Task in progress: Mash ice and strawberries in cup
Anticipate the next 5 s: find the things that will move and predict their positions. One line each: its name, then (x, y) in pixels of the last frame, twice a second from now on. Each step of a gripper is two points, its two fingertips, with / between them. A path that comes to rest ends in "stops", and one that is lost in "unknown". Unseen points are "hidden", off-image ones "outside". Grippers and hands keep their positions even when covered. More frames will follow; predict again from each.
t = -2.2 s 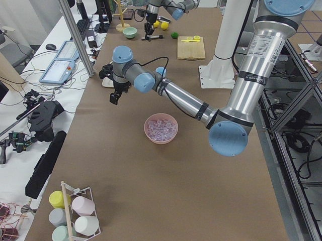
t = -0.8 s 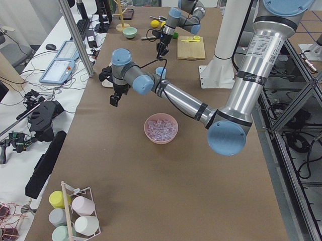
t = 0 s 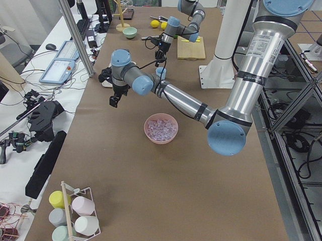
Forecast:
robot's left gripper: (115, 107)/(125, 96) (114, 108)/(123, 98) (113, 108)/(123, 98) (108, 109)/(117, 98) (94, 122)/(103, 108) (87, 133)/(97, 120) (87, 130)/(98, 117) (90, 126)/(101, 114) (92, 126)/(103, 114) stops
robot's right gripper: (156, 67)/(156, 67) (156, 67)/(156, 67) (153, 61)/(149, 58) (146, 47)/(143, 45) (146, 36)/(144, 33) (147, 30)/(146, 26) (148, 30)/(149, 25) (146, 30)/(147, 26) (144, 32)/(145, 27) (144, 35)/(144, 30) (144, 37)/(144, 32)

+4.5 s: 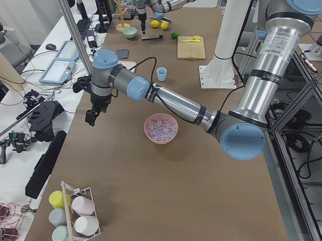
steel muddler with black tip: (152, 37) (152, 37) (152, 37) (152, 37) (152, 37) (149, 33) (147, 30) (144, 23) (141, 21) (139, 23) (140, 28)
robot's left gripper: (92, 125)/(103, 113) (92, 124)/(103, 112) (91, 124)/(102, 112) (89, 124)/(101, 113) (89, 123)/(101, 112) (89, 123)/(101, 112) (90, 121)/(102, 110) (94, 120)/(105, 109) (99, 123)/(110, 112) (101, 126)/(112, 115) (104, 129)/(113, 117)
robot's right gripper: (144, 35)/(144, 30) (144, 37)/(144, 32) (145, 40)/(145, 35) (146, 41)/(146, 37) (146, 41)/(146, 38) (146, 39)/(145, 37) (141, 32)/(141, 31) (136, 24)/(136, 23) (135, 17)/(134, 16) (132, 17)/(131, 16) (134, 24)/(133, 23)

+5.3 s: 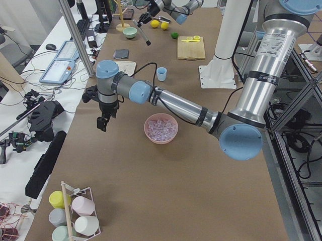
steel muddler with black tip: (142, 33) (147, 38) (152, 44) (156, 48) (158, 50) (159, 53) (159, 56) (159, 58) (159, 60) stops
robot's right gripper: (137, 27)/(136, 26) (144, 32)/(143, 32) (149, 39)/(148, 39) (154, 42)/(152, 42) (156, 44)/(154, 43) (157, 47)/(155, 46) (157, 50)/(156, 49) (157, 52)/(155, 51) (157, 55)/(155, 53) stops

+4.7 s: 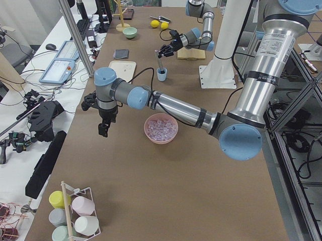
steel muddler with black tip: (159, 63) (159, 62) (159, 60) (158, 60) (158, 60) (158, 61) (153, 56) (146, 48) (141, 41) (141, 35) (142, 30)
robot's left gripper: (105, 136)/(113, 123) (105, 135)/(113, 122) (105, 136)/(113, 123) (105, 136)/(113, 123) (105, 137)/(113, 124) (105, 137)/(113, 124) (105, 136)/(112, 123) (103, 134)/(112, 121) (101, 130)/(110, 118) (99, 122)/(109, 110) (102, 114)/(112, 104)
robot's right gripper: (157, 57)/(156, 56) (157, 53)/(156, 52) (157, 52)/(155, 50) (157, 55)/(155, 53) (157, 57)/(156, 55) (157, 57)/(156, 55) (153, 50)/(151, 48) (144, 43)/(143, 42) (135, 36)/(134, 35) (133, 32)/(132, 31) (134, 28)/(134, 27)

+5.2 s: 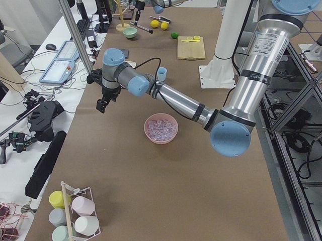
steel muddler with black tip: (142, 28) (145, 29) (149, 32) (152, 36) (153, 38) stops
robot's left gripper: (102, 112)/(113, 102) (103, 109)/(114, 99) (102, 105)/(113, 96) (99, 103)/(111, 95) (100, 102)/(111, 94) (100, 102)/(112, 94) (101, 104)/(113, 95) (102, 106)/(113, 97) (101, 109)/(111, 99) (97, 116)/(106, 104) (96, 124)/(104, 112)
robot's right gripper: (135, 26)/(135, 26) (139, 29)/(139, 28) (143, 34)/(144, 34) (146, 37)/(146, 36) (148, 39)/(148, 38) (148, 38)/(148, 36) (144, 31)/(145, 29) (141, 22)/(142, 20) (139, 15)/(141, 13) (141, 12)/(142, 9) (143, 12)/(144, 8)

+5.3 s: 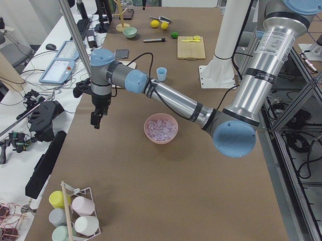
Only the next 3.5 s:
robot's left gripper: (97, 128)/(105, 116) (98, 131)/(105, 118) (99, 139)/(105, 126) (96, 155)/(102, 140) (97, 157)/(103, 143) (98, 158)/(104, 143) (97, 154)/(102, 140) (96, 152)/(102, 138)

